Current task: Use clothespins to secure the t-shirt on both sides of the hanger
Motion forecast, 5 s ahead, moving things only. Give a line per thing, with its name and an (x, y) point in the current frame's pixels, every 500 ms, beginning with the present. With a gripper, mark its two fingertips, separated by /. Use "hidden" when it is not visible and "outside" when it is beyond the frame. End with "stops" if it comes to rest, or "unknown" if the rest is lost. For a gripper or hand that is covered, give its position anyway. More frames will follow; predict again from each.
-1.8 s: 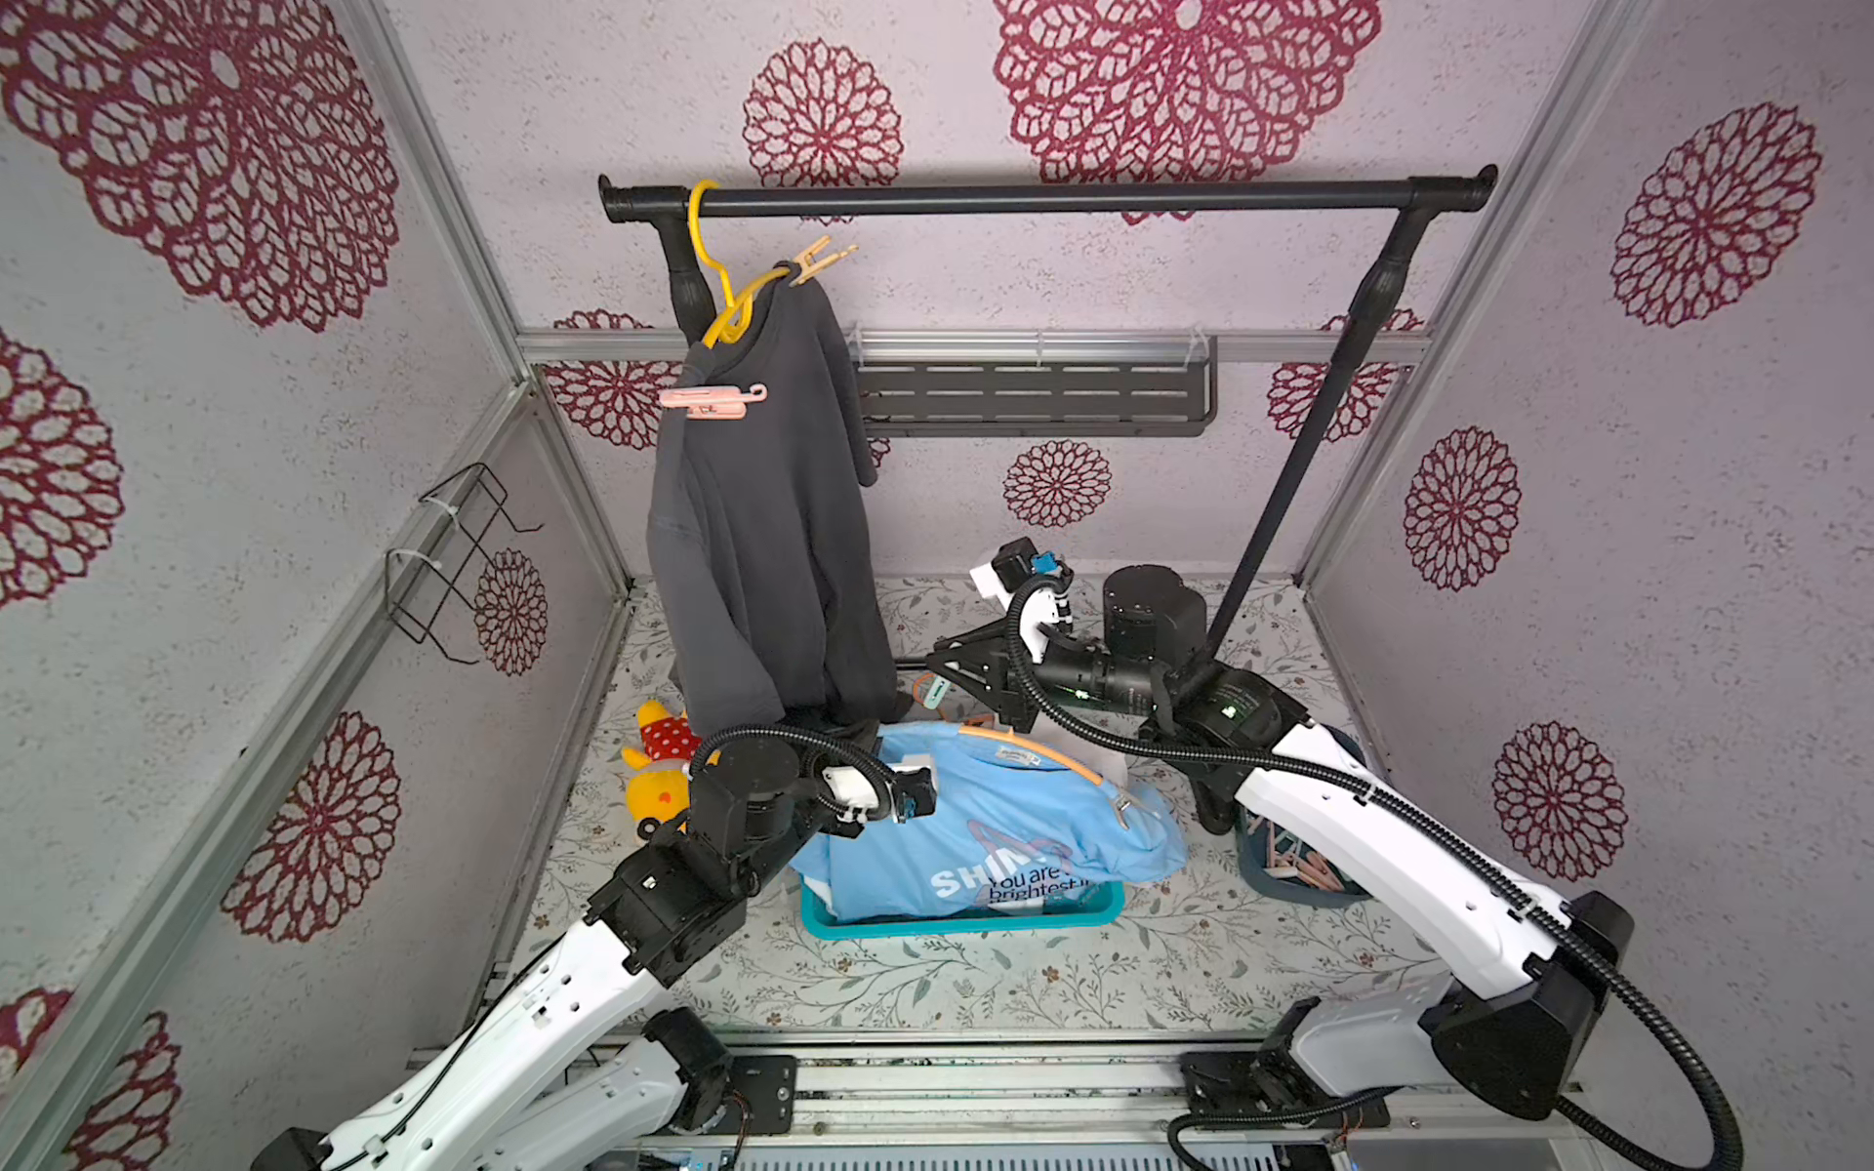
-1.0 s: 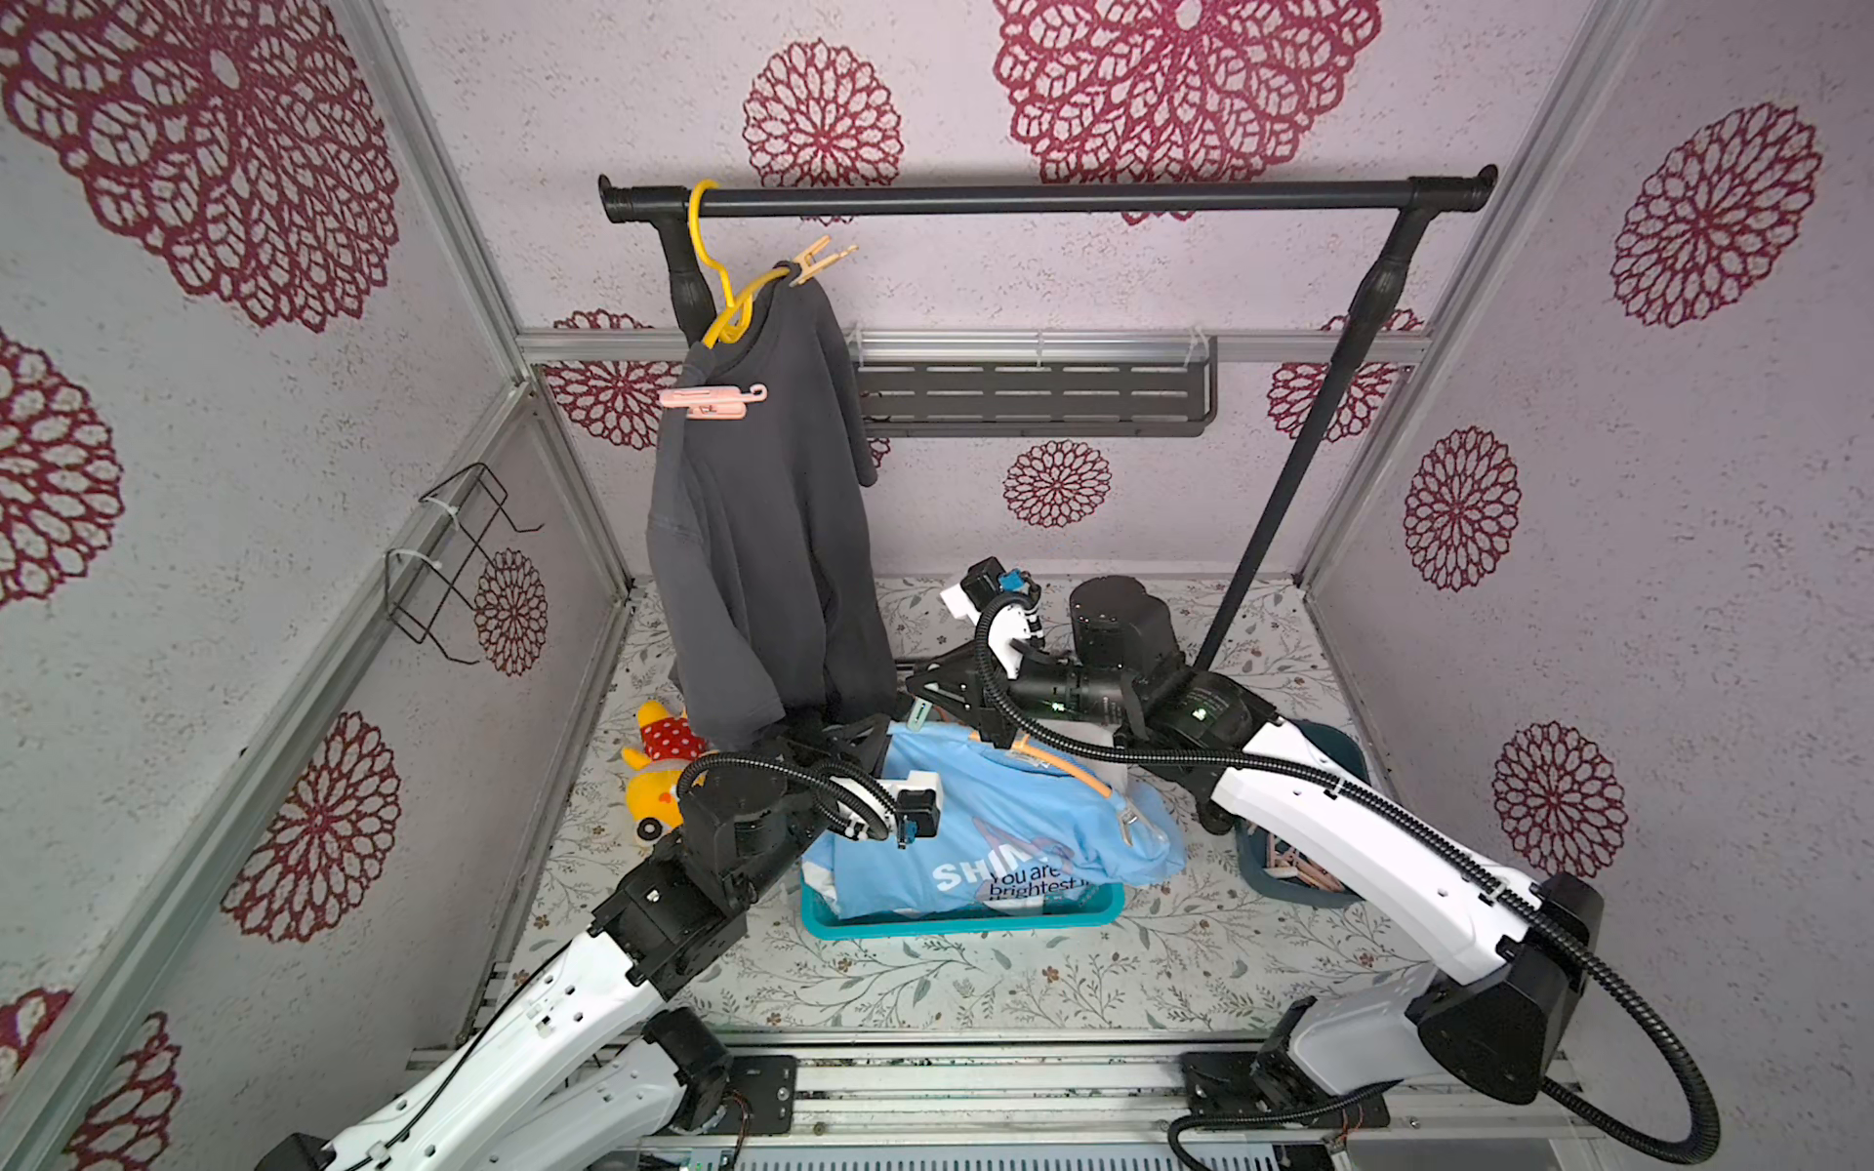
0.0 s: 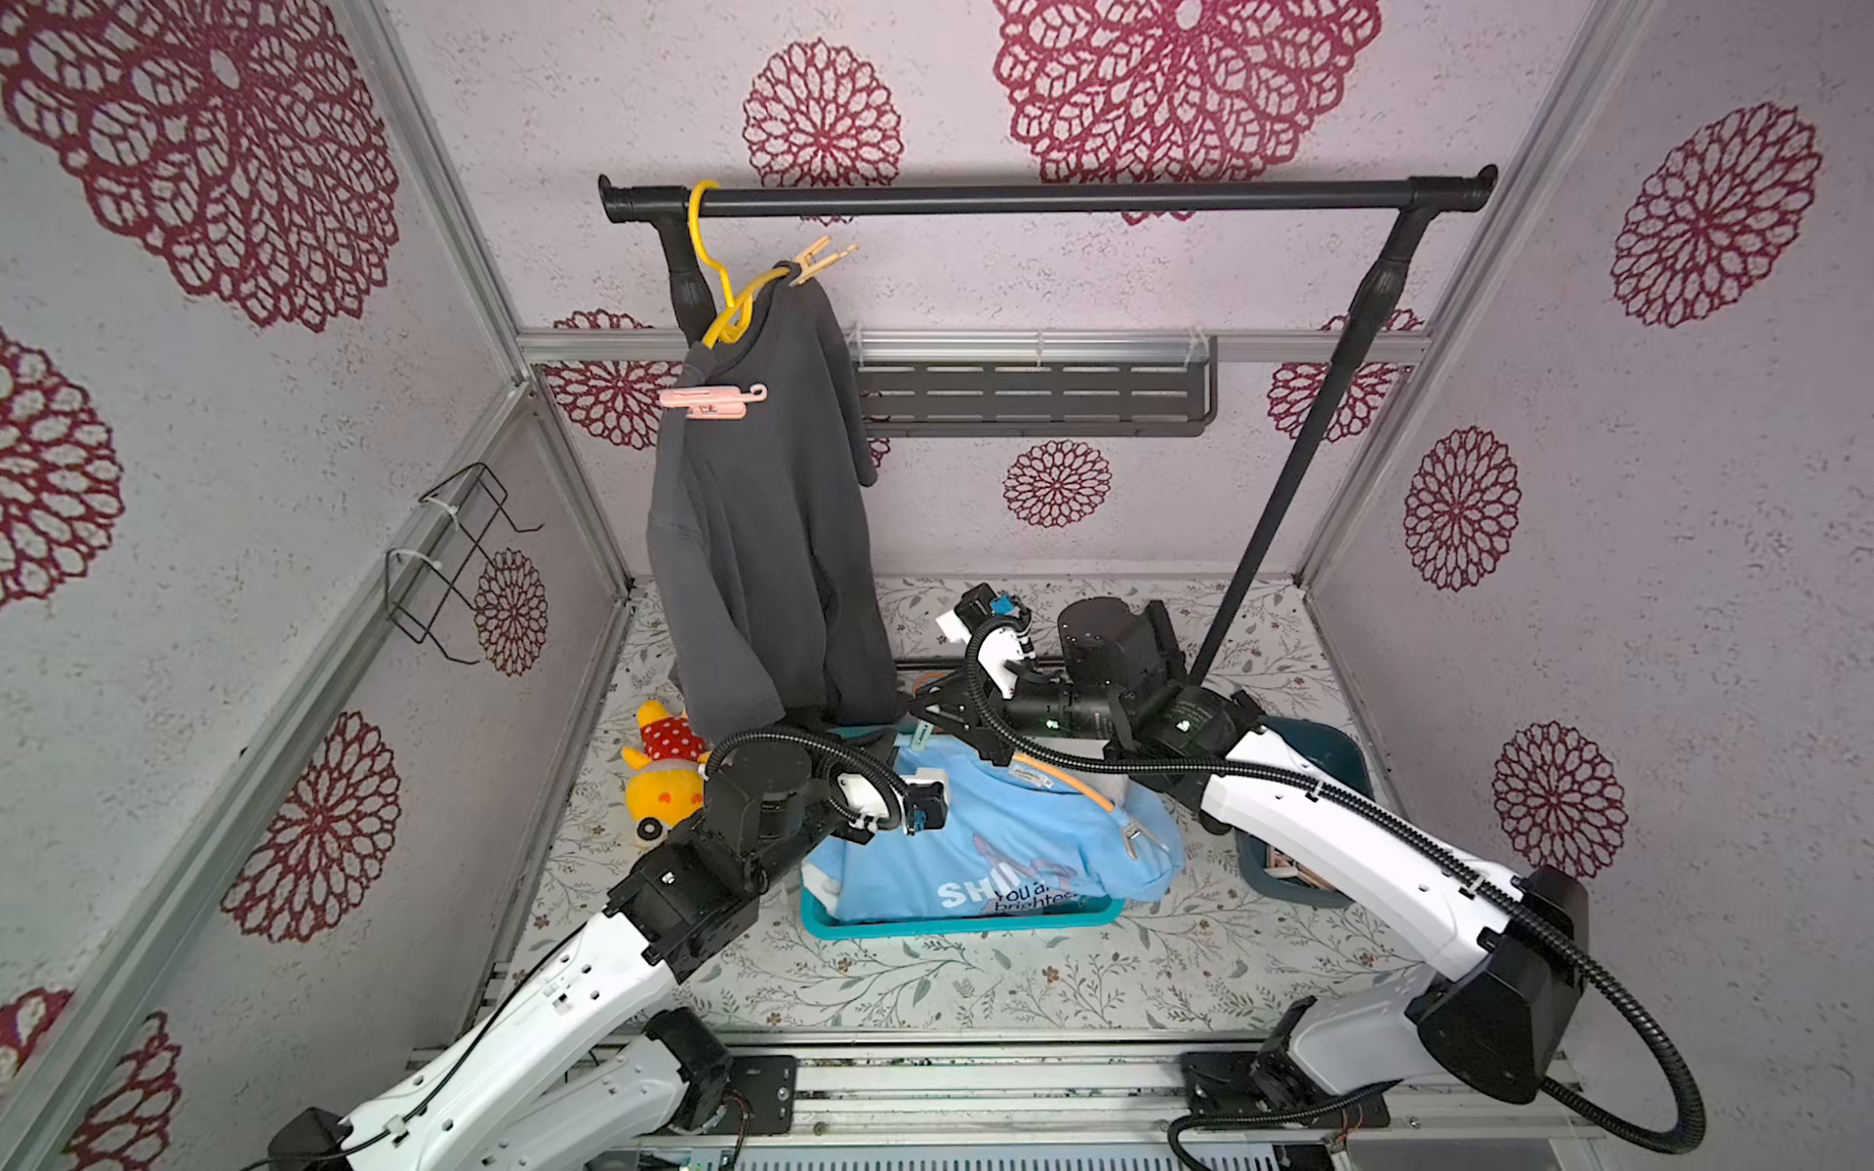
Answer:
mint green clothespin: (922, 729) (914, 731) (902, 738) (902, 738) (905, 729) (908, 714) (908, 706) stops
robot's right gripper: (910, 709)/(915, 701) (901, 712)/(905, 704) (886, 714)/(891, 705) (886, 711)/(890, 703) (884, 720)/(896, 701) (899, 702)/(919, 677) (938, 645)/(969, 619) (1048, 653)/(1091, 636) (1061, 687)/(1096, 677) (1036, 679)/(1065, 672) (1023, 678)/(1042, 672)

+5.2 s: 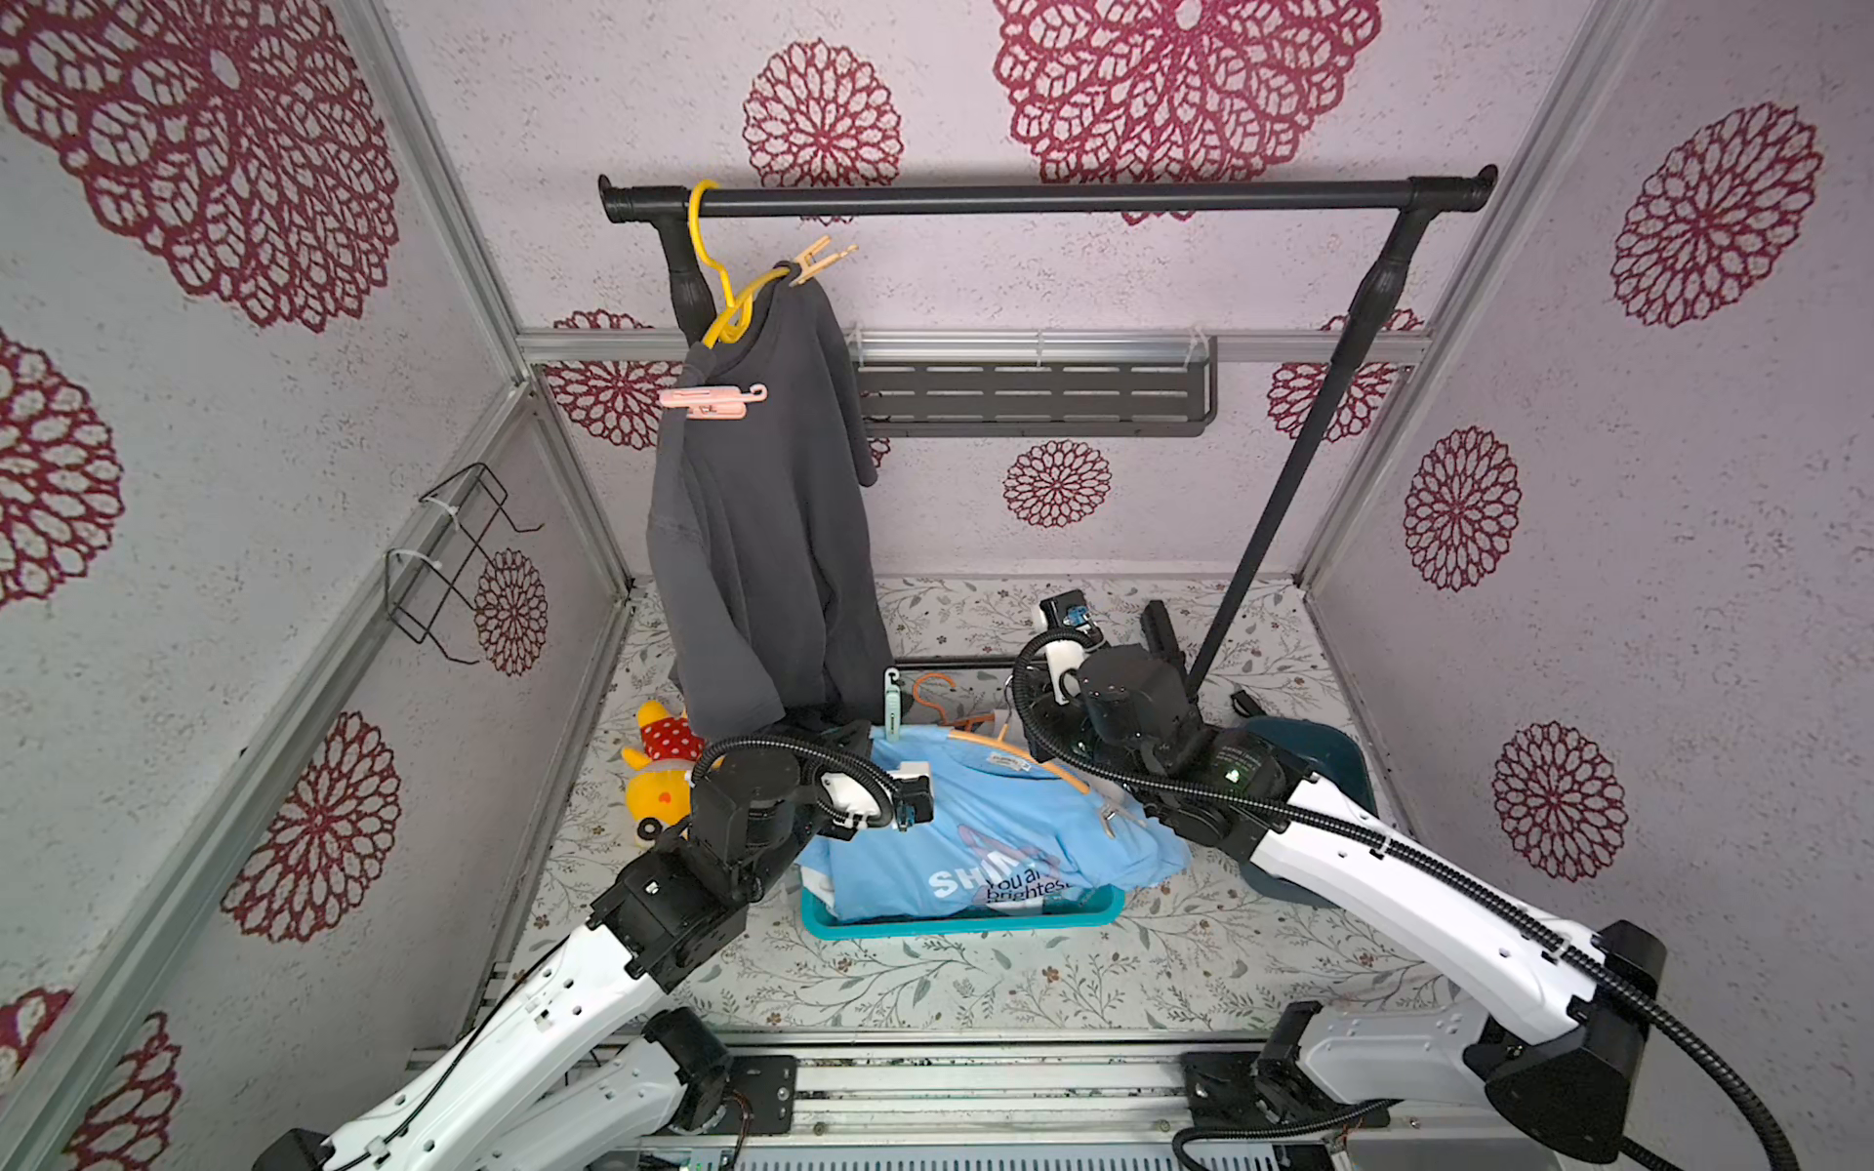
light blue t-shirt: (984, 826) (992, 826) (1023, 827) (1013, 821) (1013, 828) (1012, 828) (1010, 828) (1010, 826) (1010, 826) (1006, 830) (996, 831)
mint green clothespin: (893, 703) (894, 699) (917, 686) (905, 706) (893, 726) (890, 725) (887, 723) (884, 726) (884, 732) (883, 746) (874, 752)
beige clothespin: (1110, 817) (1119, 818) (1157, 812) (1170, 813) (1177, 811) hidden hidden hidden hidden hidden hidden
robot's left gripper: (866, 727)/(867, 733) (858, 723)/(863, 746) (840, 736)/(860, 783) (852, 746)/(876, 801) (853, 729)/(877, 783) (851, 719)/(873, 772) (846, 707)/(867, 759) (854, 715)/(871, 767) (871, 737)/(881, 781) (879, 761)/(885, 788) (869, 782)/(873, 794)

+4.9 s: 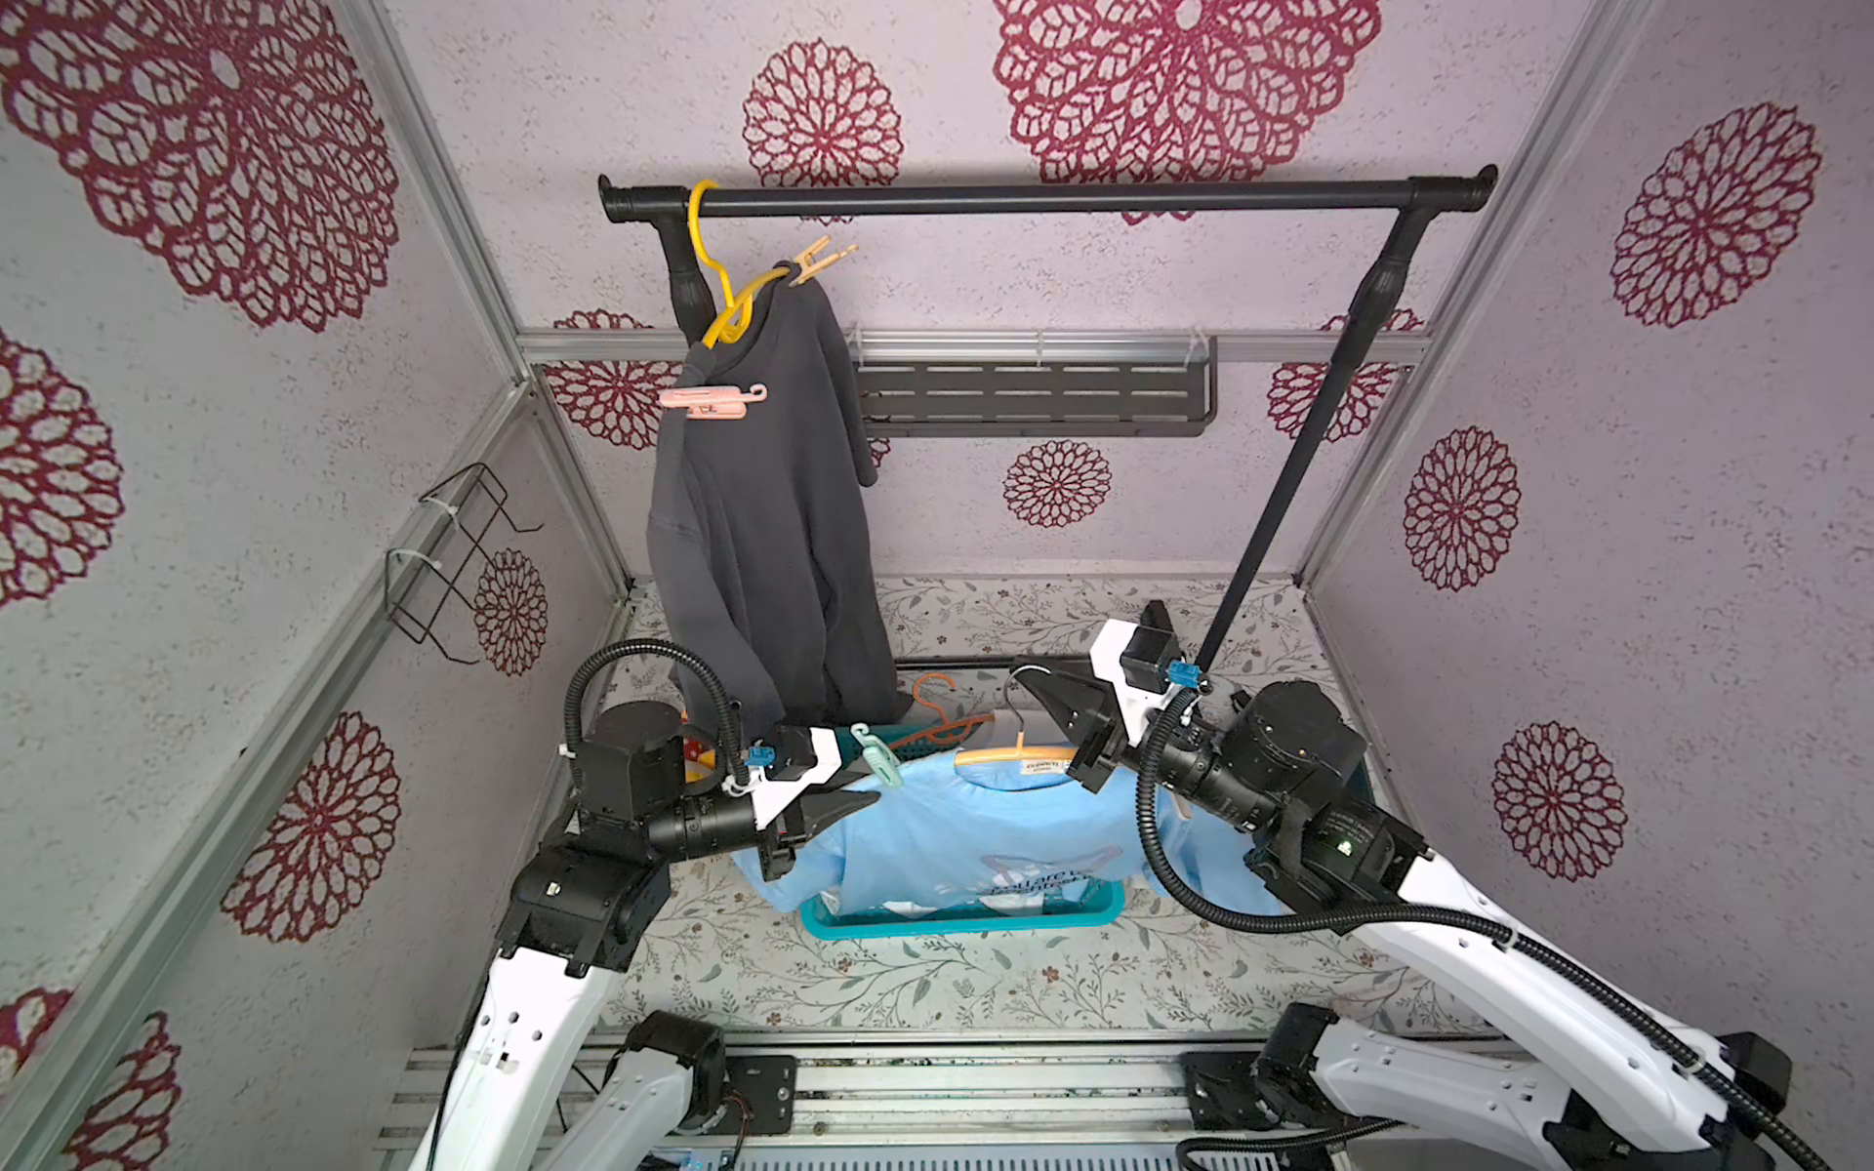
light blue t-shirt: (998, 834) (984, 820) (977, 812) (970, 804) (966, 790) (966, 768) (966, 747) (970, 693) (965, 643) (959, 628) (949, 624)
wooden hanger with metal hook: (1016, 749) (995, 726) (1000, 710) (1005, 694) (1005, 668) (998, 625) (992, 582) (971, 492) (954, 406) (947, 394) (943, 413)
mint green clothespin: (876, 755) (867, 738) (853, 731) (840, 724) (825, 706) (810, 669) (794, 632) (764, 560) (742, 484) (739, 475) (750, 492)
beige clothespin: hidden hidden hidden hidden (1186, 690) (1193, 650) (1201, 610) (1192, 508) (1179, 406) (1170, 390) (1151, 407)
robot's left gripper: (873, 782)/(876, 794) (855, 772)/(861, 782) (836, 732)/(843, 744) (836, 741)/(842, 753) (833, 739)/(839, 753) (831, 706)/(838, 719) (812, 673)/(820, 687) (777, 609)/(787, 622) (759, 531)/(771, 543) (763, 544)/(775, 555) (769, 560)/(780, 569)
robot's right gripper: (1011, 666)/(1013, 664) (1006, 654)/(1031, 619) (1059, 669)/(1099, 616) (1133, 677)/(1184, 631) (1198, 658)/(1252, 610) (1206, 667)/(1264, 612) (1204, 721)/(1263, 651) (1120, 749)/(1183, 687) (1053, 781)/(1108, 723) (972, 817)/(1008, 764) (927, 786)/(937, 771)

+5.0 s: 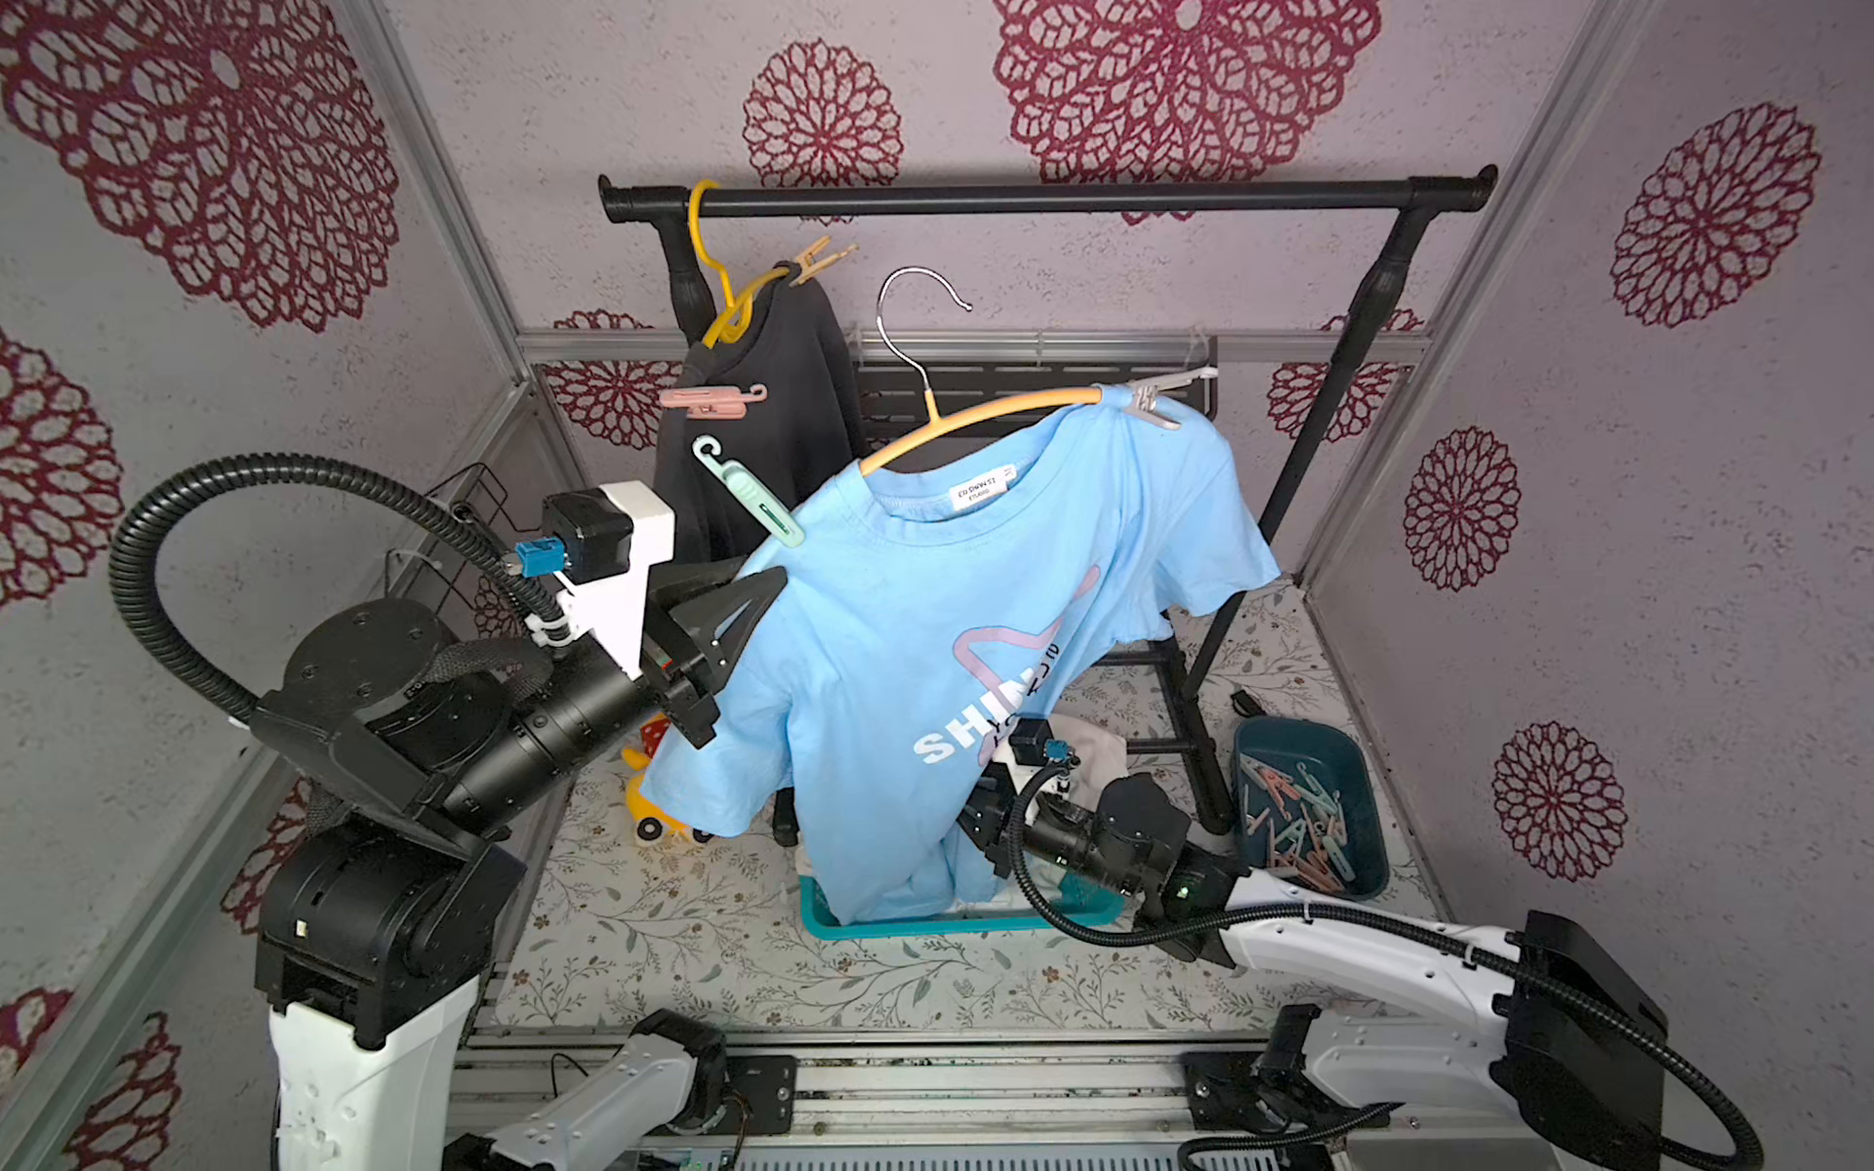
light blue t-shirt: (949, 624) (940, 629) (914, 603) (887, 542) (873, 492) (862, 474) (856, 485) (862, 507) (855, 508) stops
wooden hanger with metal hook: (943, 413) (934, 436) (919, 419) (893, 354) (876, 299) (850, 268) (842, 274) (847, 291) stops
mint green clothespin: (750, 492) (761, 506) (779, 471) (770, 410) (776, 360) (762, 332) (767, 335) (786, 350) stops
beige clothespin: (1151, 407) (1116, 433) (1066, 419) (1028, 351) (993, 290) (956, 256) (928, 266) (916, 283) stops
robot's left gripper: (769, 560)/(780, 569) (775, 572)/(786, 581) (788, 545)/(799, 551) (773, 485)/(786, 491) (769, 432)/(783, 438) (752, 400)/(766, 405) (754, 405)/(767, 410) (738, 404)/(796, 428) (738, 428)/(842, 475) (710, 533)/(823, 577) (752, 677)/(841, 726)
robot's right gripper: (927, 786)/(937, 771) (975, 702)/(977, 700) (992, 611)/(994, 610) (986, 561)/(988, 560) (952, 534)/(954, 534) (932, 525)/(934, 524) (925, 535)/(927, 534) (920, 597)/(950, 584) (949, 644)/(990, 627) (945, 668)/(980, 655) (915, 641)/(919, 640)

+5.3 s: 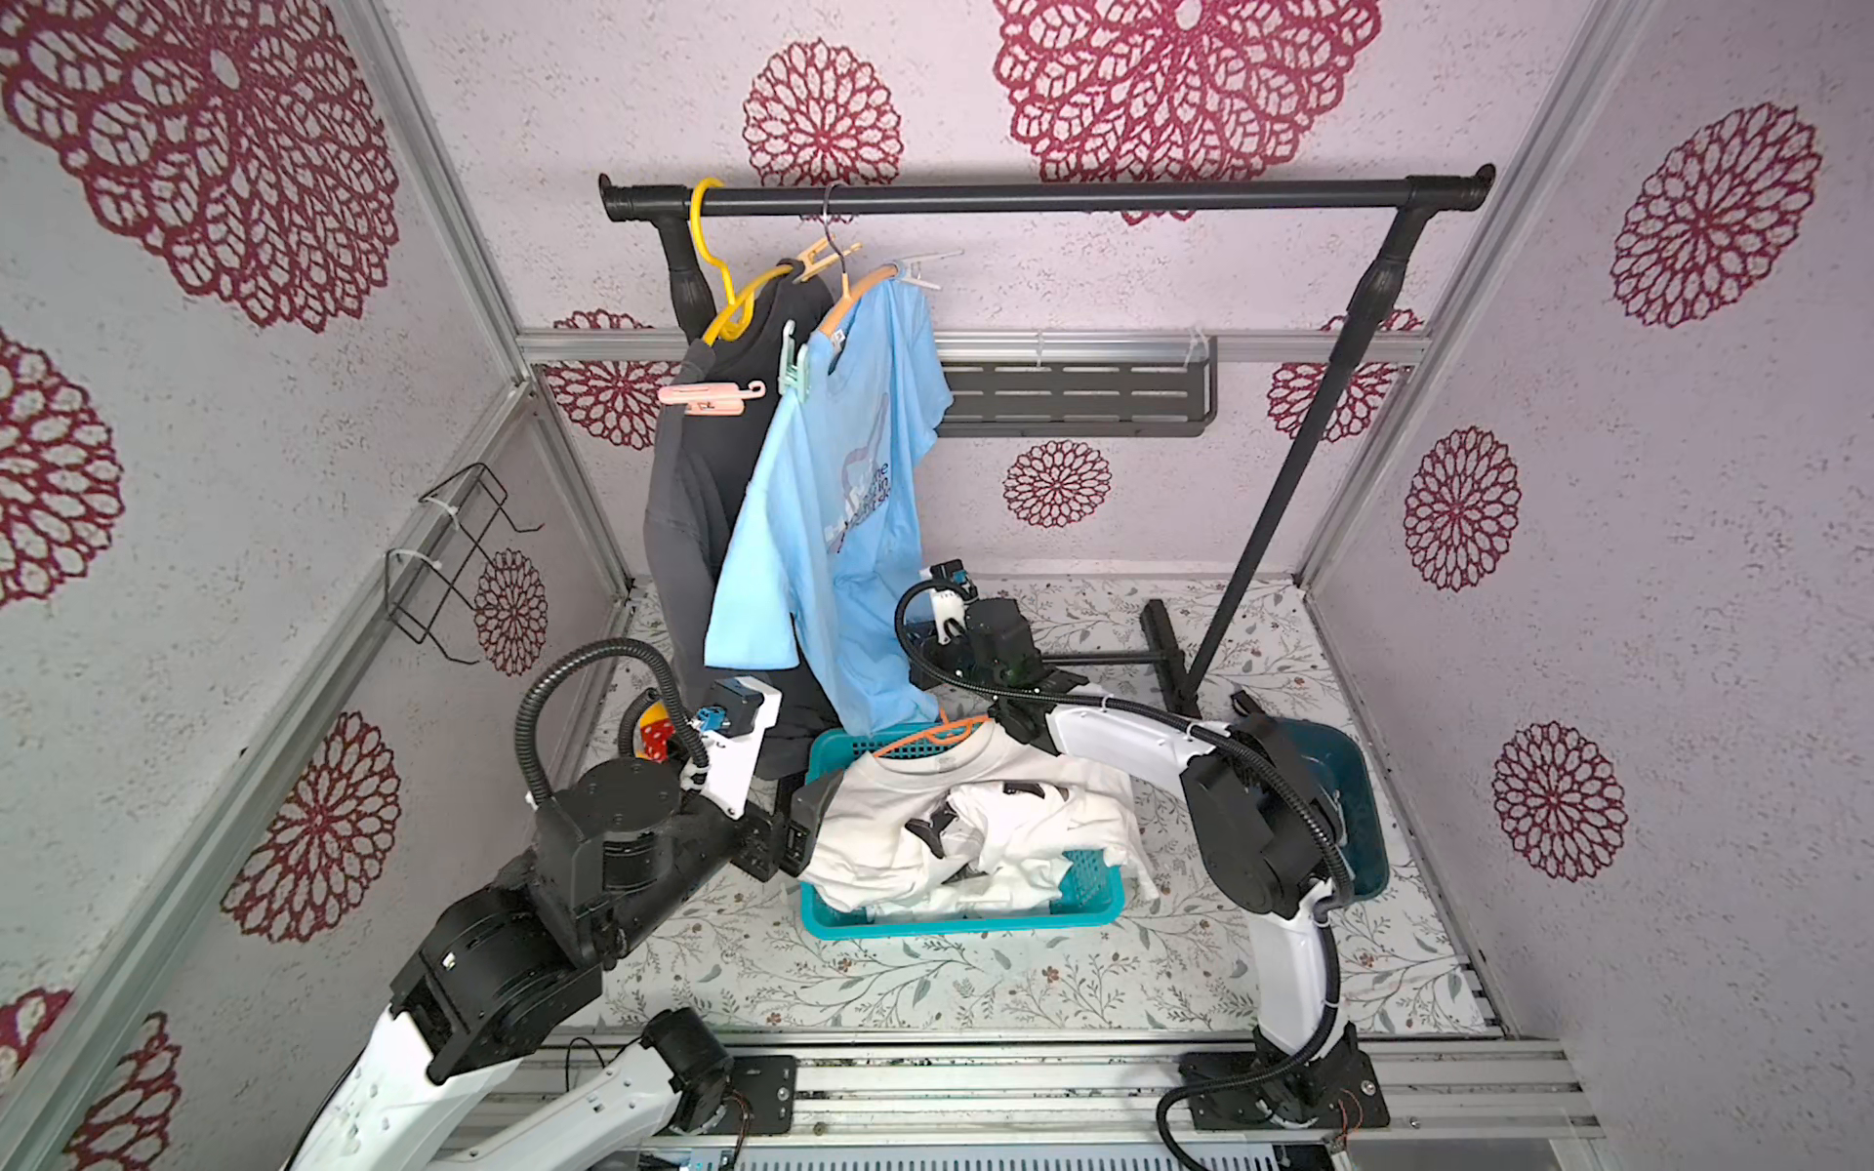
teal laundry basket: (960, 831) (960, 831) (960, 831) (960, 831) (960, 831) (960, 831) (962, 833) (980, 843) (1004, 857) stops
white t-shirt with black print: (972, 817) (972, 817) (972, 817) (972, 817) (972, 817) (972, 817) (972, 819) (989, 828) (1013, 842) stops
orange plastic hanger: (943, 732) (943, 732) (943, 732) (943, 732) (943, 732) (943, 732) (943, 732) (957, 739) (978, 750) stops
robot's left gripper: (765, 730)/(844, 772) (773, 750)/(853, 779) (751, 761)/(835, 777) (770, 772)/(854, 787) (768, 773)/(848, 776) (765, 763)/(847, 763) (757, 771)/(837, 766) (738, 792)/(821, 784) (781, 823)/(854, 811) (794, 775)/(860, 767) (846, 712)/(852, 712)
robot's right gripper: (900, 628)/(901, 628) (868, 613)/(869, 613) (869, 626)/(892, 621) (921, 606)/(960, 598) (985, 679)/(1005, 672) (1020, 827)/(1023, 826) (1078, 877)/(1084, 877) (1133, 894)/(1141, 895) (1132, 906)/(1144, 907) (1100, 921)/(1116, 920) (1123, 864)/(1152, 862)

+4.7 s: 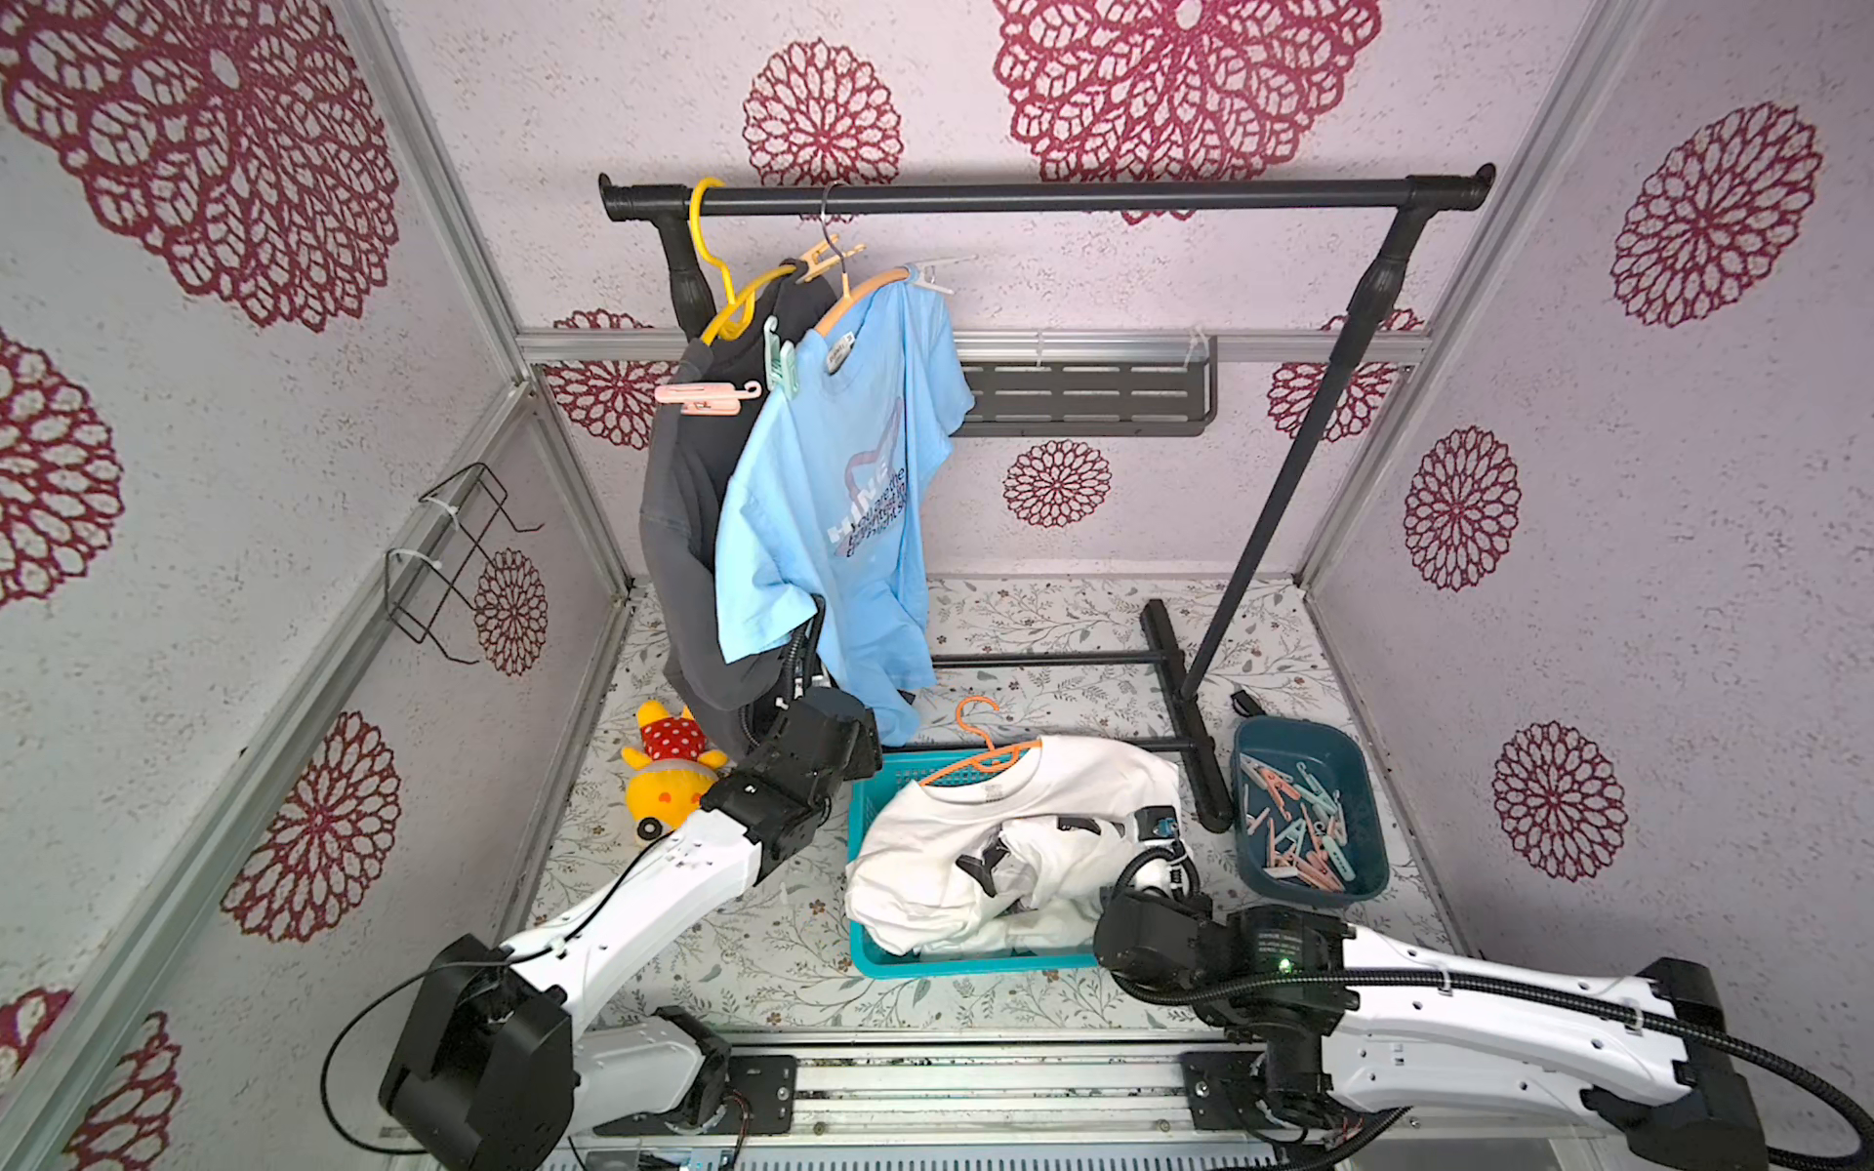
light blue t-shirt: (843, 504) (823, 509) (831, 535) stops
robot's left gripper: (811, 726)/(865, 718) (842, 706)/(844, 706) (798, 768)/(806, 766) (736, 757)/(771, 749) (744, 743)/(814, 739) (814, 748)/(876, 760) stops
robot's right gripper: (1102, 895)/(1127, 894) (1145, 837)/(1176, 836) (1186, 783)/(1220, 786) (1193, 767)/(1227, 773) (1289, 757)/(1317, 775) (1311, 791)/(1329, 813) (1289, 803)/(1311, 820) (1284, 790)/(1301, 800) (1272, 800)/(1290, 809) stops

